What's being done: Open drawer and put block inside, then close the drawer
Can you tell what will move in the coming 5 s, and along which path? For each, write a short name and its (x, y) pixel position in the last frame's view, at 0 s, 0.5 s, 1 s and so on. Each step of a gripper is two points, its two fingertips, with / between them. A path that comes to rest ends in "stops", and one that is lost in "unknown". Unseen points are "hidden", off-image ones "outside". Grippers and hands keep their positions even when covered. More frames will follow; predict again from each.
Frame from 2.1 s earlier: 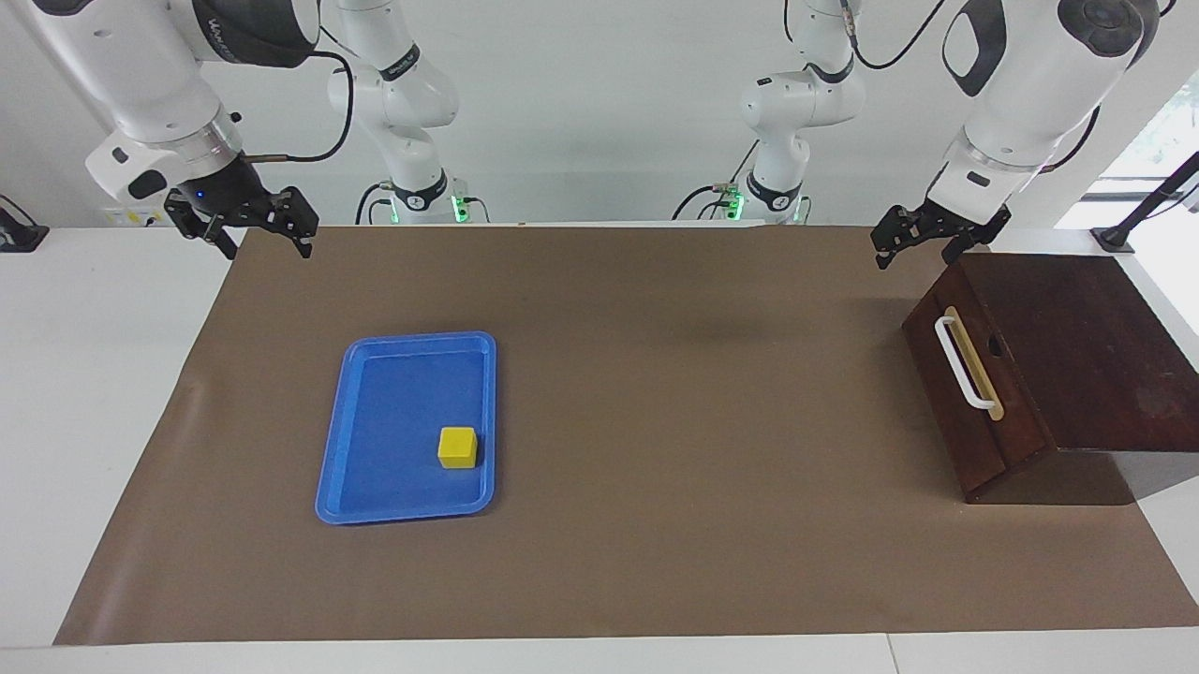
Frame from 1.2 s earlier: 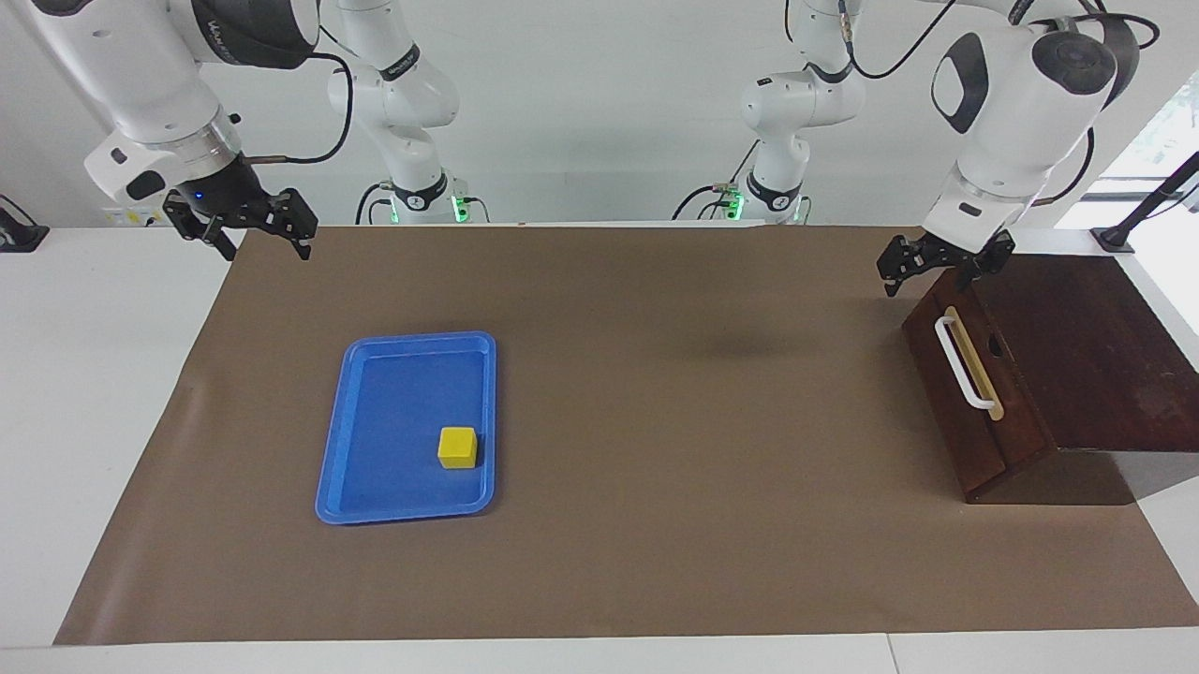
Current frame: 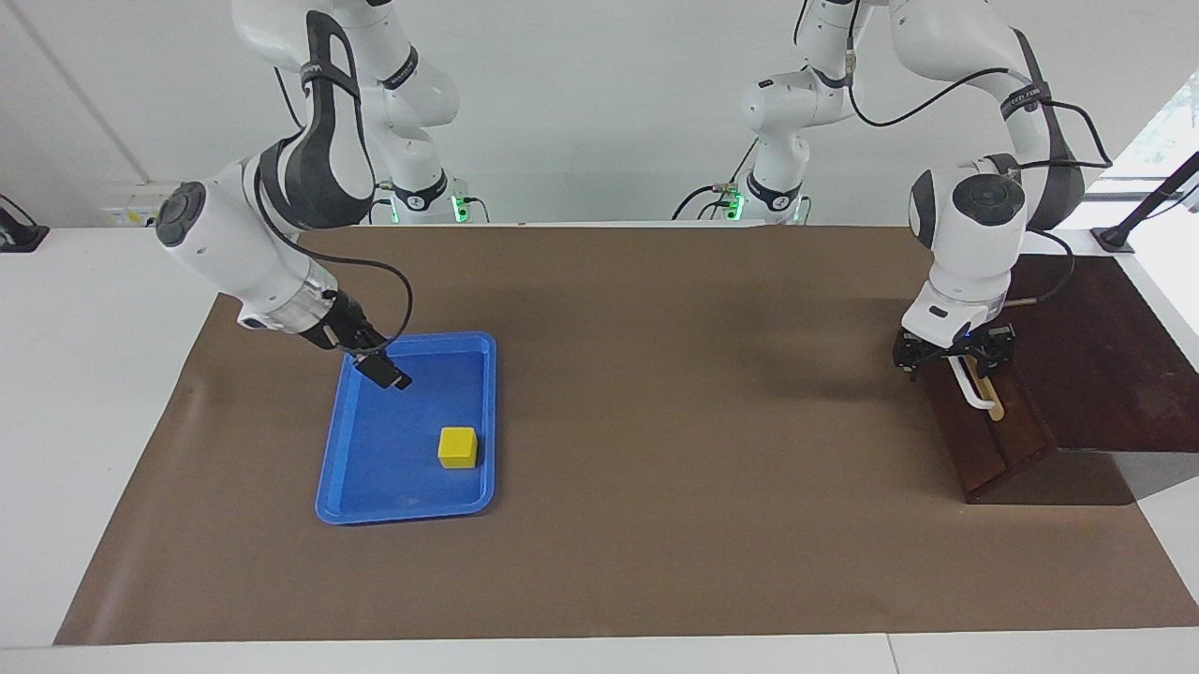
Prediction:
wooden drawer with white handle: (1023, 371) (991, 372) (940, 373) stops
robot's left gripper: (911, 379)/(972, 374) (869, 389)/(927, 381) (800, 390)/(856, 380) (806, 349)/(864, 332) (763, 268)/(811, 243) (751, 293)/(770, 252) (750, 348)/(742, 300) (737, 360)/(720, 312) stops
robot's right gripper: (402, 360)/(415, 399) (430, 387)/(429, 433) (433, 403)/(433, 450) (443, 409)/(440, 457) (449, 408)/(448, 456) stops

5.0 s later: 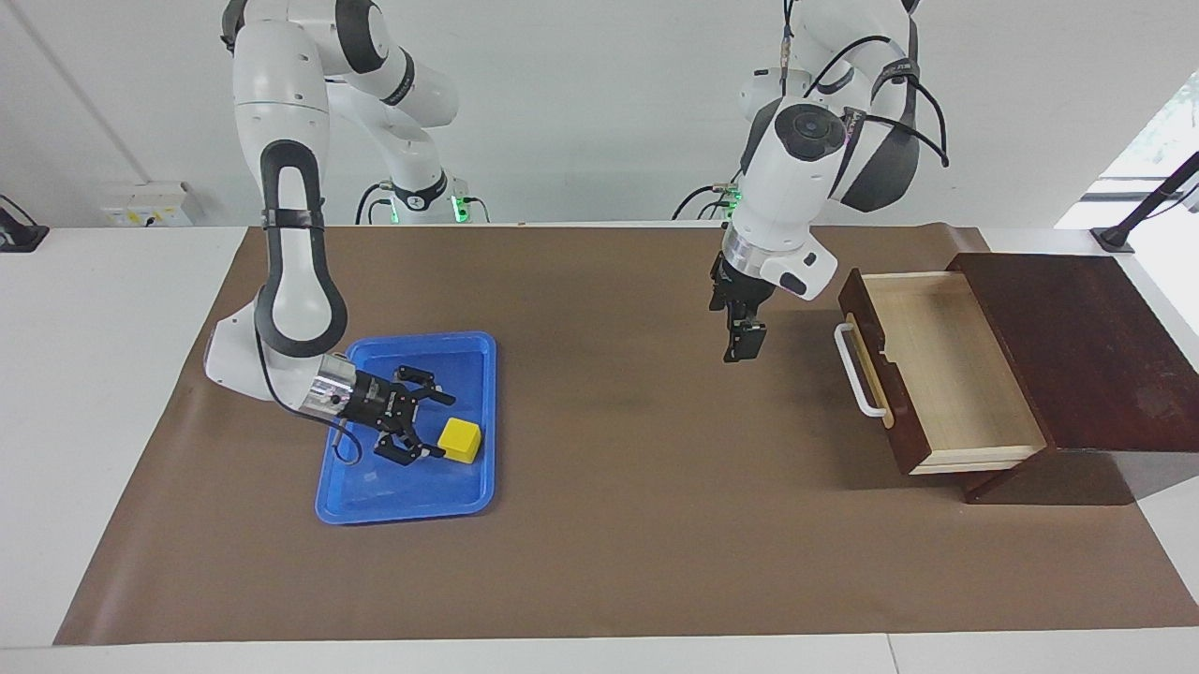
yellow block: (459, 440) (459, 440) (459, 440) (460, 439) (479, 433) (582, 405) (641, 389) stops
robot's left gripper: (732, 360)/(717, 313) (731, 362)/(716, 315) (731, 362)/(716, 315) (731, 362)/(716, 315) (731, 362)/(717, 315) (728, 376)/(712, 331) (690, 396)/(673, 352) (665, 419)/(650, 376) (654, 420)/(646, 393) stops
robot's right gripper: (453, 406)/(444, 453) (462, 408)/(454, 454) (458, 409)/(450, 455) (461, 420)/(456, 448) (466, 421)/(459, 452) (593, 385)/(592, 417) (635, 373)/(637, 403) (639, 370)/(642, 400) (638, 372)/(640, 402) (637, 372)/(639, 402) (629, 361)/(629, 414)

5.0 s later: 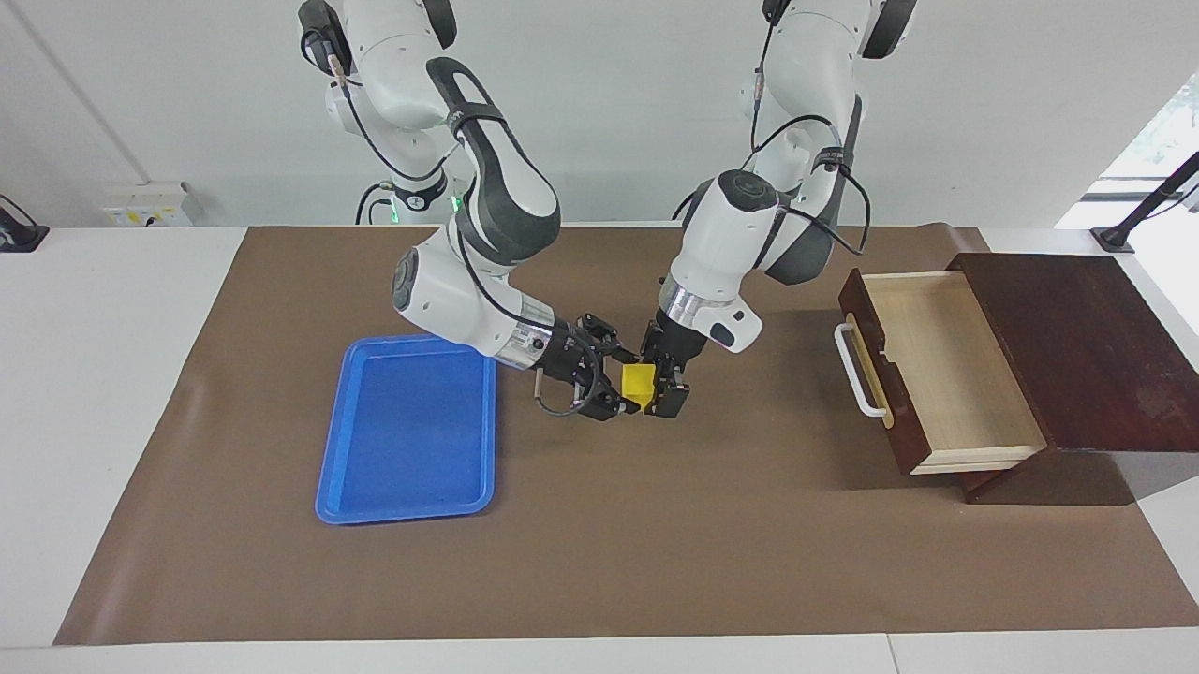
yellow block: (639, 386) (830, 340) (939, 328) (924, 334) (906, 340) (907, 341) hidden hidden hidden hidden hidden
wooden drawer with white handle: (940, 373) (940, 373) (940, 373) (940, 373) (940, 373) (940, 373) (980, 372) (1023, 371) stops
robot's left gripper: (655, 417)/(648, 390) (830, 373)/(818, 342) (973, 353)/(955, 323) (921, 356)/(905, 329) (934, 354)/(905, 309) (847, 380)/(832, 333) (938, 379)/(915, 332) (987, 369)/(967, 323) (938, 346)/(937, 300) (894, 269)/(939, 243) (874, 259)/(929, 248)
robot's right gripper: (629, 361)/(629, 414) (544, 371)/(540, 426) (419, 343)/(443, 380) (298, 310)/(355, 320) (255, 233)/(323, 232) (257, 246)/(323, 245) (255, 252)/(320, 253) (247, 261)/(315, 262) stops

